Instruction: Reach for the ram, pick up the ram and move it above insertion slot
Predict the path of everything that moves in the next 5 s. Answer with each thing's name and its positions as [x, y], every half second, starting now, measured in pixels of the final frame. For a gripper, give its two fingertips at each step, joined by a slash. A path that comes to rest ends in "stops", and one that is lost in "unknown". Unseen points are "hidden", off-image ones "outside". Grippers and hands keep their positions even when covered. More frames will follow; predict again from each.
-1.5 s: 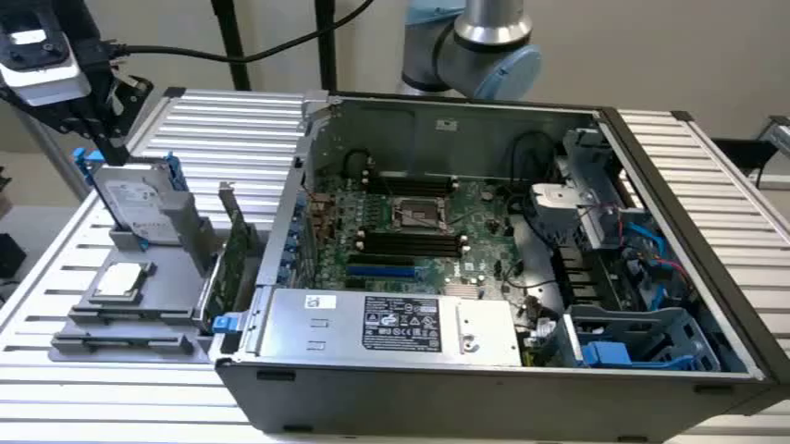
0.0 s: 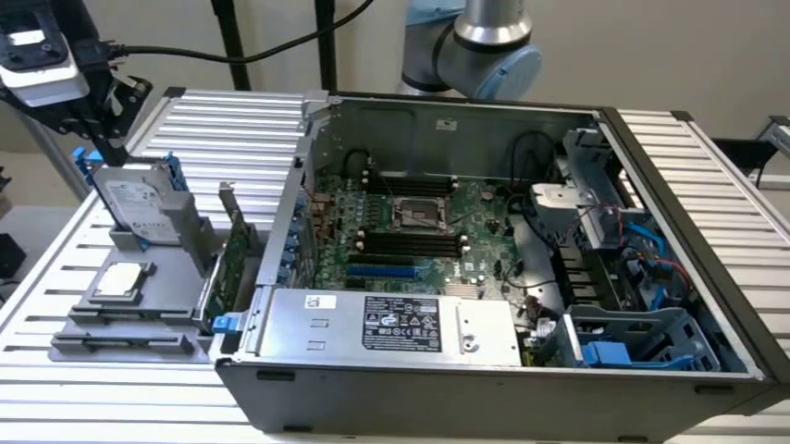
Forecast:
gripper: [125, 162]/[125, 162] [119, 172]/[119, 172] [111, 188]/[110, 188] [103, 205]/[103, 205] [95, 223]/[95, 223] [89, 240]/[88, 240] [85, 248]/[84, 247] stops

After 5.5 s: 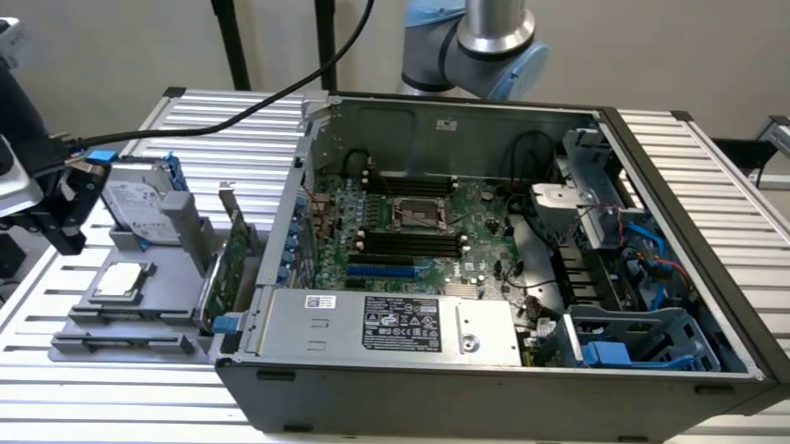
gripper: [84, 249]/[83, 249] [84, 250]/[84, 251] [85, 252]/[84, 252] [85, 254]/[84, 254] [85, 255]/[85, 255] [86, 257]/[85, 257] [86, 259]/[85, 259] [86, 261]/[86, 262] [87, 264]/[86, 264] stops

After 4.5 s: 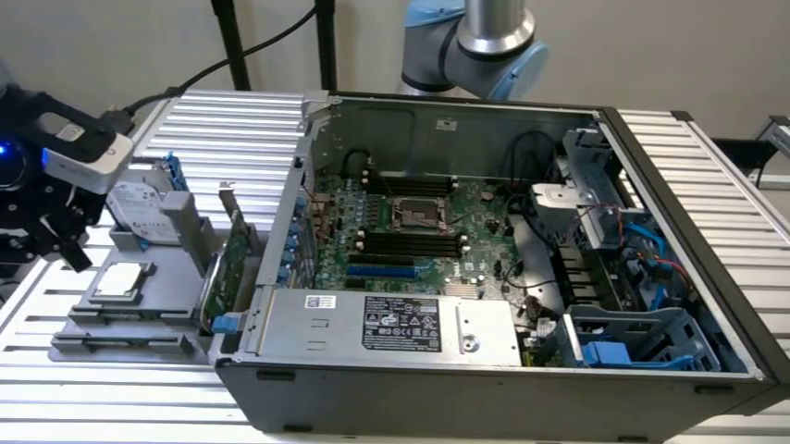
gripper: [87, 267]/[87, 267] [88, 269]/[87, 270] [88, 272]/[88, 272] [89, 275]/[89, 275] [90, 277]/[90, 278] [91, 280]/[91, 280] [93, 282]/[92, 283] [92, 286]/[91, 286] [88, 293]/[87, 294] [89, 290]/[86, 297] [95, 283]/[82, 307]

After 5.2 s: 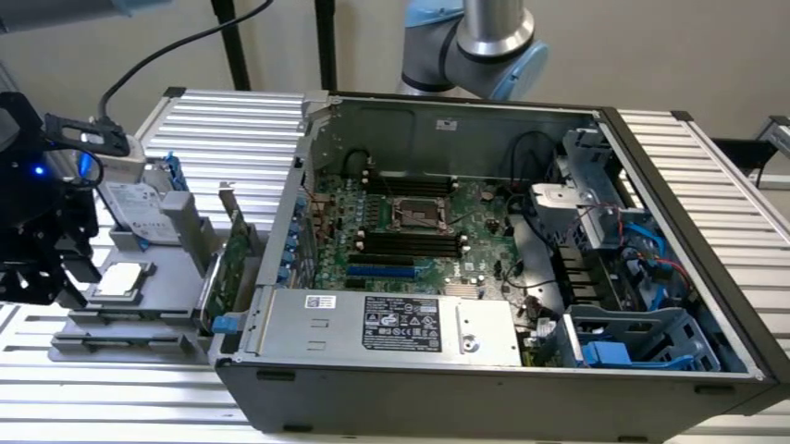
gripper: [96, 286]/[84, 309] [100, 292]/[88, 315] [104, 297]/[92, 320] [108, 302]/[96, 325] [112, 307]/[101, 330] [115, 313]/[104, 336] [118, 320]/[107, 343] [121, 325]/[111, 348] [124, 330]/[115, 353] [128, 334]/[118, 356] [130, 335]/[121, 357]

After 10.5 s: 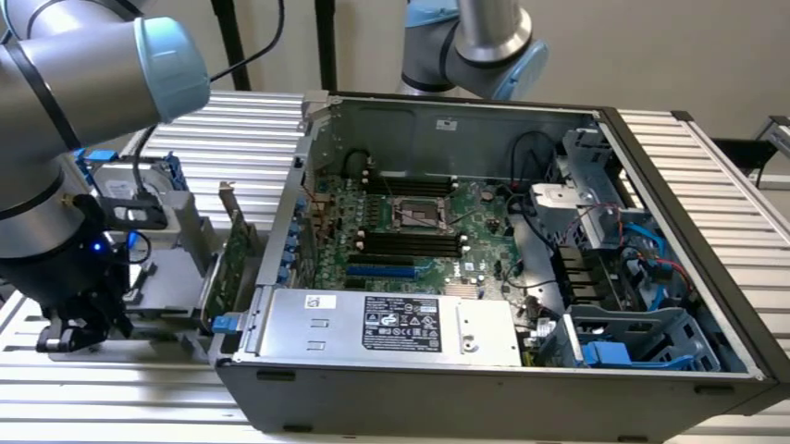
green RAM stick: [112, 332] [104, 323] [96, 312] [88, 301] [86, 286] [89, 273] [103, 259] [117, 245] [131, 229] [150, 213] [163, 203]
gripper: [125, 339]/[123, 342] [117, 329]/[115, 332] [109, 317]/[108, 320] [102, 305]/[101, 308] [100, 292]/[98, 295] [110, 277]/[108, 281] [125, 262]/[124, 265] [142, 245]/[141, 248] [161, 226]/[159, 230] [182, 207]/[181, 210] [209, 196]/[208, 199]

